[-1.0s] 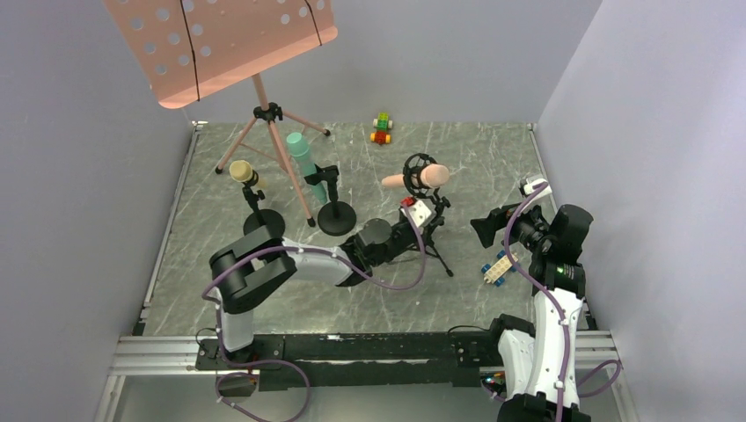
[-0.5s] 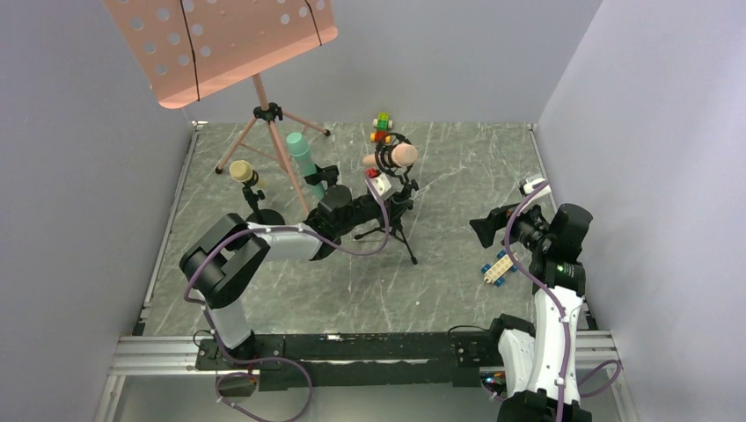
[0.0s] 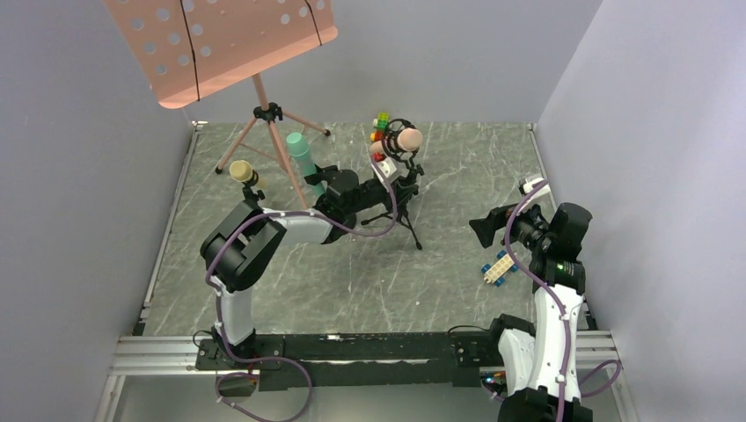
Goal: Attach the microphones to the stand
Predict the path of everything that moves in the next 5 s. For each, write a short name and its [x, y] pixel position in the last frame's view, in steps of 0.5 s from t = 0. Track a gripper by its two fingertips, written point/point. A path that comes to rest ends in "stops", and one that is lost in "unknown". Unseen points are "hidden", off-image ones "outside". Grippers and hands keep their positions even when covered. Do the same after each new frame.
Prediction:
robot's left gripper: [417, 184]/[418, 186] [418, 179]/[419, 181] [406, 179]/[419, 195] [399, 190]/[417, 215] [375, 211]/[394, 241] [275, 211]/[306, 222] [266, 225]/[297, 235] [265, 229]/[295, 235] [260, 230]/[291, 236] stops
robot's right gripper: [471, 220]/[500, 208] [471, 220]/[499, 208] [470, 220]/[499, 208] [470, 221]/[498, 208] [467, 225]/[494, 210] [465, 231]/[490, 214] [470, 221]/[496, 201] [471, 215]/[497, 198] [487, 194]/[520, 191] [493, 189]/[526, 189] [495, 187]/[529, 189]

